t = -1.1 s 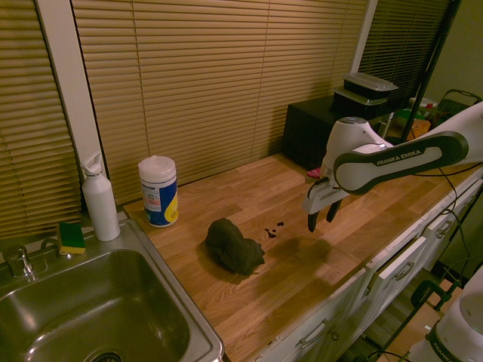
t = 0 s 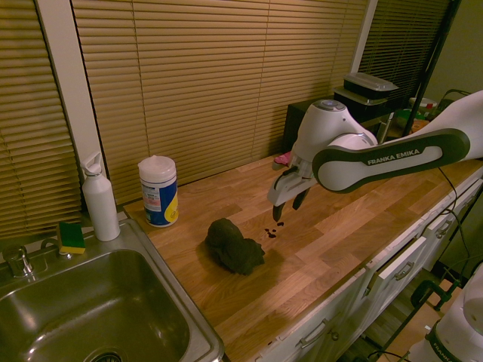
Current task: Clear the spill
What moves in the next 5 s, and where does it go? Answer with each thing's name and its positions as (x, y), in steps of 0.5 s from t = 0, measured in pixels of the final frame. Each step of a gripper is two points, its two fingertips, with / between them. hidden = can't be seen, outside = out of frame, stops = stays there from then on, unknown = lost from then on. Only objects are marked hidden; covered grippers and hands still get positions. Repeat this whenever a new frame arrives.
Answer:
dark green cloth: (235, 247) (235, 247) (235, 247) (235, 247) (235, 247) (235, 247) (239, 245) (255, 240) (276, 230) (296, 218) (296, 216)
gripper: (293, 210)/(275, 222) (261, 211)/(242, 224) (235, 223)/(213, 238) (235, 230)/(212, 244) (236, 234)/(212, 247) (239, 235)/(218, 246) (240, 234)/(230, 239) (262, 231)/(257, 233) (279, 222)/(274, 224) (300, 212)/(295, 213) (300, 208)/(295, 209)

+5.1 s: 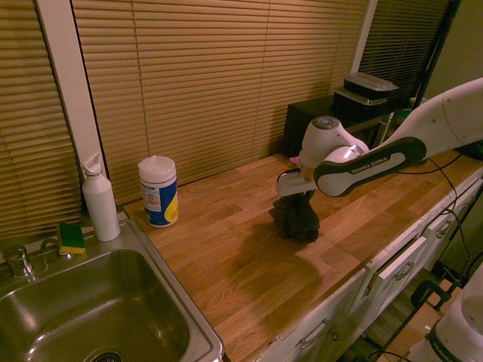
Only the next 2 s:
dark green cloth: (295, 216) (271, 228) (245, 238) (237, 243) (235, 244)
gripper: (296, 209)/(292, 210) (270, 218)/(265, 220) (242, 228)/(237, 231) (236, 231)/(231, 234) (235, 231)/(228, 235)

